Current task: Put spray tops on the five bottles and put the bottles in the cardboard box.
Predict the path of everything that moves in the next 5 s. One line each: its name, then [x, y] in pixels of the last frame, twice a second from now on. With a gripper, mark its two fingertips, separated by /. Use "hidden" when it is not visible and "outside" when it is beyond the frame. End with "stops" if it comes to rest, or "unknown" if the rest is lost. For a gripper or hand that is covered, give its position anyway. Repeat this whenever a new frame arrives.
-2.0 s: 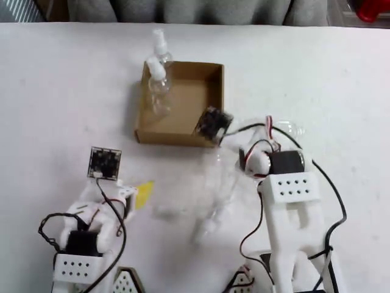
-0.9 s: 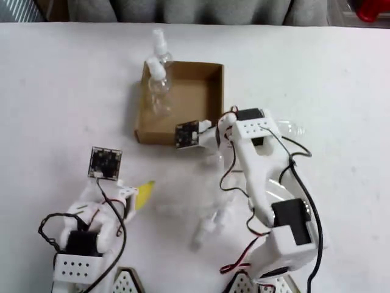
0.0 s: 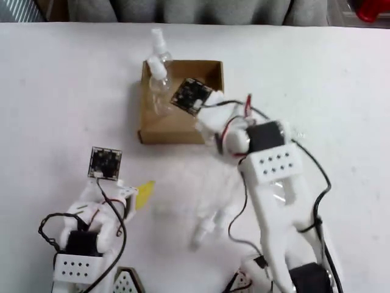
clear plastic bottle: [216, 156] [185, 159] [184, 170] [184, 176] [184, 178] [181, 180] stops
white spray top: [175, 209] [175, 209] [175, 209] [175, 209] [175, 209] [175, 209] [175, 215] [174, 223] hidden hidden hidden
left gripper: [119, 179]/[155, 181] [117, 178]/[151, 179] [115, 178]/[150, 179] [115, 178]/[148, 179] [115, 178]/[148, 179] [115, 178]/[149, 179] [114, 178]/[149, 179] [112, 177]/[147, 179] [110, 177]/[145, 178] [110, 177]/[144, 178] [106, 177]/[141, 177]
right gripper: [205, 154]/[229, 146] [174, 164]/[198, 154] [172, 174]/[197, 163] [172, 181]/[198, 169] [175, 188]/[203, 170] [183, 198]/[207, 175] [190, 215]/[203, 190] [187, 236]/[194, 210] [180, 239]/[181, 214] [172, 234]/[172, 212] [171, 234]/[172, 212]

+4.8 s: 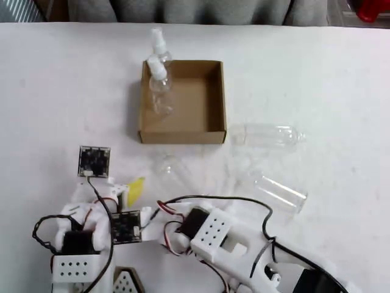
left gripper: [110, 177]/[144, 178] [100, 176]/[135, 175] [90, 175]/[126, 172] [89, 175]/[125, 172] [88, 175]/[124, 172] [88, 175]/[124, 172] [89, 172]/[126, 167] [100, 169]/[138, 166] [115, 173]/[153, 172] [129, 169]/[169, 172] [142, 160]/[183, 163]
right gripper: [169, 233]/[169, 211] [175, 236]/[176, 213] [182, 239]/[183, 215] [177, 233]/[176, 211] [172, 226]/[170, 209] [169, 204]/[169, 193] [208, 179]/[214, 170] [279, 169]/[289, 163] [341, 174]/[351, 169] [345, 178]/[355, 173] [344, 179]/[354, 174]

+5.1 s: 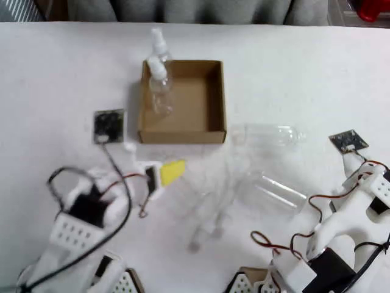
clear plastic bottle: [181, 180] [181, 180] [181, 180] [181, 183] [156, 208] [139, 224] stops
left gripper: [145, 159]/[185, 161] [155, 160]/[194, 164] [159, 160]/[195, 163] [161, 160]/[196, 163] [162, 161]/[185, 164] [155, 169]/[168, 174] [143, 179]/[154, 188] [131, 193]/[147, 210] [132, 204]/[158, 236] [134, 208]/[163, 241] [137, 207]/[162, 233]
right gripper: [344, 179]/[354, 174] [344, 180]/[354, 175] [341, 180]/[351, 175] [336, 178]/[346, 173] [333, 178]/[342, 173] [331, 179]/[341, 174] [331, 179]/[341, 174] [330, 178]/[340, 173] [327, 176]/[337, 171] [325, 174]/[335, 169] [323, 174]/[333, 169]

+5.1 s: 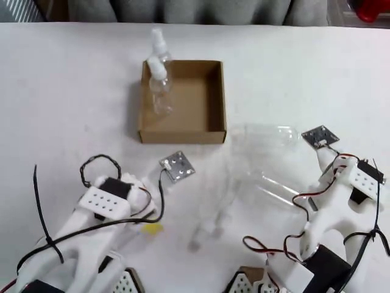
clear plastic bottle: [138, 223] [135, 213] [132, 203] [131, 195] [133, 195] [128, 194] [124, 193] [124, 193] [124, 193] [124, 193] [122, 189]
left gripper: [137, 206]/[162, 231] [132, 195]/[162, 214] [128, 185]/[162, 197] [124, 176]/[162, 185] [124, 179]/[160, 190] [119, 177]/[155, 183] [116, 175]/[150, 179] [116, 175]/[150, 179] [116, 175]/[150, 179] [116, 175]/[150, 179] [114, 171]/[148, 175]
right gripper: [323, 173]/[333, 168] [330, 174]/[340, 170] [337, 176]/[347, 171] [343, 176]/[353, 172] [343, 176]/[353, 172] [343, 176]/[353, 172] [343, 177]/[352, 172] [342, 177]/[352, 172] [342, 178]/[352, 172] [342, 178]/[352, 173] [351, 179]/[362, 175]

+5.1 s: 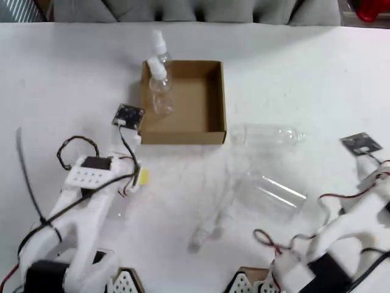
clear plastic bottle: [121, 189] [118, 158] [112, 147] [112, 145] [115, 142] [118, 142] [120, 142] stops
white spray top: hidden hidden [216, 106] [166, 70] [145, 95] [113, 77] [135, 50] [136, 48] [128, 53] [120, 58] [116, 65]
left gripper: [114, 170]/[148, 175] [109, 145]/[143, 147] [107, 134]/[140, 132] [104, 129]/[138, 131] [107, 123]/[139, 130] [108, 123]/[145, 126] [113, 121]/[147, 128] [115, 121]/[149, 128] [114, 121]/[148, 127] stops
right gripper: [353, 179]/[364, 175] [299, 145]/[312, 143] [205, 107]/[225, 102] [145, 68]/[180, 53] [121, 94]/[145, 72] [92, 79]/[124, 61] [116, 46]/[146, 40] [116, 45]/[147, 41] [110, 50]/[138, 46] [104, 56]/[129, 52] [103, 67]/[125, 62]

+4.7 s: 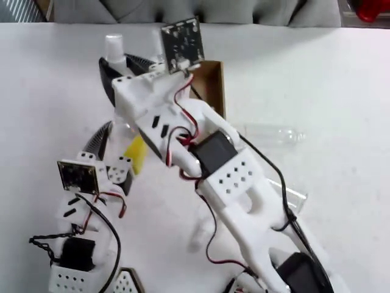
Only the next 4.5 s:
white spray top: [116, 60] [116, 68] [116, 76] hidden [120, 110] [119, 109] hidden hidden hidden [119, 115]
right gripper: [101, 58]/[125, 54] [105, 73]/[126, 67] [108, 87]/[127, 80] [108, 103]/[132, 90] [119, 58]/[148, 53] [114, 82]/[139, 73] [112, 110]/[130, 100] [113, 116]/[132, 105] [133, 109]/[154, 98] [145, 104]/[167, 93]

